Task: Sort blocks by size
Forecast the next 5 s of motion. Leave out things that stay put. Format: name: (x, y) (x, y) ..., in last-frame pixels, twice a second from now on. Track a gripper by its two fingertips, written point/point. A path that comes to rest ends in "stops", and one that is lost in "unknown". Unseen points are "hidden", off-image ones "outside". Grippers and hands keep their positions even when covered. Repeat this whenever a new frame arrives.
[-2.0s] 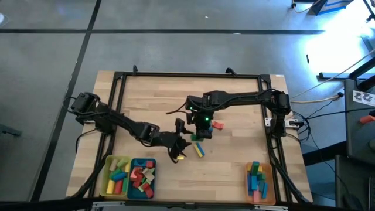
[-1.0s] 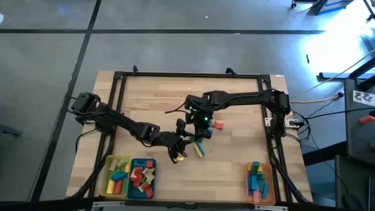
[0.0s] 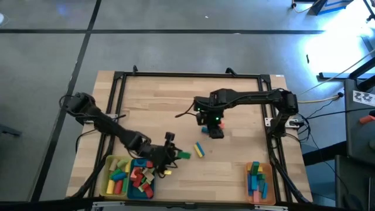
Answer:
green block: (184, 155) (158, 174) (149, 173) (148, 173) (148, 172) (148, 172) (148, 172) hidden (148, 172) stops
blue cylinder: (207, 131) (207, 131) (207, 131) (207, 131) (207, 131) hidden hidden (195, 139) (187, 138) (186, 131) (185, 124)
robot's left gripper: (183, 152)/(182, 158) (156, 170)/(156, 175) (144, 170)/(146, 175) (144, 169)/(146, 176) (146, 172)/(147, 180) (147, 172)/(148, 180) (154, 167)/(155, 175) (167, 148)/(168, 157) (182, 141)/(182, 150) (180, 141)/(180, 151) (165, 130)/(167, 137)
robot's right gripper: (210, 137)/(208, 131) (224, 141)/(221, 135) (219, 147)/(217, 141) (210, 137)/(210, 130) (208, 133)/(209, 126) (209, 134)/(210, 127) (209, 135)/(209, 130) (198, 146)/(198, 141) (187, 146)/(187, 141) (183, 145)/(183, 140) (185, 129)/(185, 123)

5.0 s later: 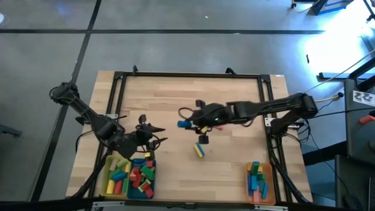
blue cylinder: (185, 124) (190, 126) (196, 128) (198, 130) (197, 132) (197, 132) (196, 132) (196, 134) (185, 142) (131, 168) (122, 174)
robot's left gripper: (165, 130)/(167, 137) (170, 122)/(172, 129) (181, 129)/(183, 135) (192, 130)/(194, 136) (194, 131)/(195, 138) (197, 129)/(198, 136) (200, 130)/(201, 136) (200, 131)/(200, 136) (190, 140)/(190, 146) (148, 164)/(149, 167) (120, 170)/(124, 172)
robot's right gripper: (185, 129)/(185, 123) (209, 124)/(209, 118) (202, 128)/(201, 123) (197, 137)/(196, 131) (197, 137)/(196, 131) (196, 137)/(195, 131) (196, 136)/(195, 130) (198, 142)/(195, 134) (202, 150)/(197, 141) (201, 149)/(198, 140) (201, 148)/(198, 139)

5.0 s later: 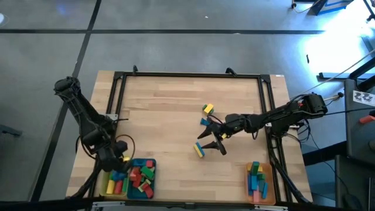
red arch block: hidden hidden (217, 126) (217, 126) (217, 126) (217, 126) (217, 126) (202, 131) (168, 159) (147, 176) (149, 182)
robot's left gripper: (120, 170)/(124, 172) (119, 169)/(126, 173) (144, 155)/(148, 159) (151, 144)/(154, 149) (151, 143)/(155, 148) (151, 143)/(155, 148) (151, 142)/(155, 147) (153, 138)/(156, 144) (155, 131)/(159, 137) stops
robot's right gripper: (201, 148)/(198, 139) (203, 145)/(201, 137) (213, 130)/(215, 122) (214, 127)/(216, 119) (213, 127)/(216, 119) (212, 127)/(215, 119) (213, 126)/(214, 122) (198, 135)/(199, 130) (166, 162)/(165, 156) (144, 180)/(143, 174) (144, 182)/(142, 170)

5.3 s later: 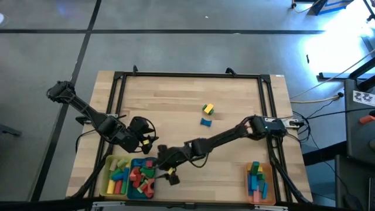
blue arch block: (206, 123) (206, 123) (206, 123) (206, 123) (206, 123) (206, 123) (201, 127) (186, 140) (164, 158) (149, 171) (146, 176)
robot's left gripper: (155, 131)/(159, 137) (159, 130)/(163, 137) (177, 127)/(180, 135) (184, 123)/(187, 130) (185, 125)/(187, 131) (184, 125)/(187, 132) (184, 125)/(187, 132) (170, 121)/(173, 128) (161, 118)/(163, 125) stops
robot's right gripper: (155, 178)/(152, 167) (182, 159)/(178, 147) (202, 139)/(201, 128) (211, 129)/(212, 119) (208, 126)/(211, 117) (208, 127)/(210, 119) (208, 128)/(209, 124) (189, 142)/(189, 138) (164, 167)/(163, 162) (151, 175)/(150, 170) (152, 177)/(150, 168)

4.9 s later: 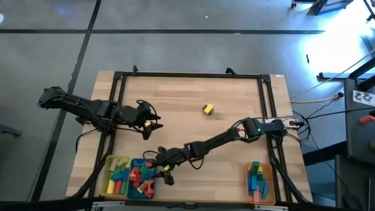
robot's left gripper: (161, 118)/(163, 125) (162, 119)/(165, 126) (178, 129)/(179, 136) (193, 142)/(193, 150) (202, 149)/(200, 157) (199, 150)/(197, 157) (199, 151)/(196, 159) (199, 152)/(197, 160) (200, 149)/(198, 157) stops
robot's right gripper: (151, 177)/(150, 169) (166, 165)/(164, 156) (194, 159)/(192, 150) (212, 145)/(212, 136) stops

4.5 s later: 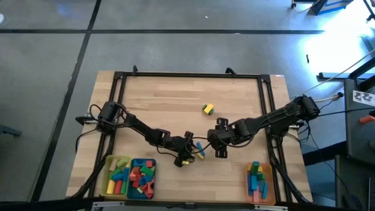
long yellow block: (198, 154) (199, 154) (199, 154) (205, 155) (211, 157) (217, 158) (217, 159) (239, 175) hidden hidden hidden
robot's left gripper: (198, 150)/(195, 157) (197, 150)/(196, 155) (197, 151)/(197, 152) (205, 156)/(205, 157) (213, 155)/(213, 157) (216, 157)/(216, 159) (216, 158)/(215, 161) (217, 156)/(215, 162) (214, 156)/(212, 162) (209, 146)/(208, 152) (202, 144)/(201, 149)
robot's right gripper: (213, 144)/(214, 135) (213, 144)/(214, 135) (217, 145)/(217, 136) (224, 159)/(224, 149) (222, 162)/(223, 152) (222, 162)/(224, 152) (222, 161)/(223, 158) (245, 176)/(246, 174) (265, 175)/(266, 172) (263, 175)/(263, 170) (259, 174)/(260, 166)

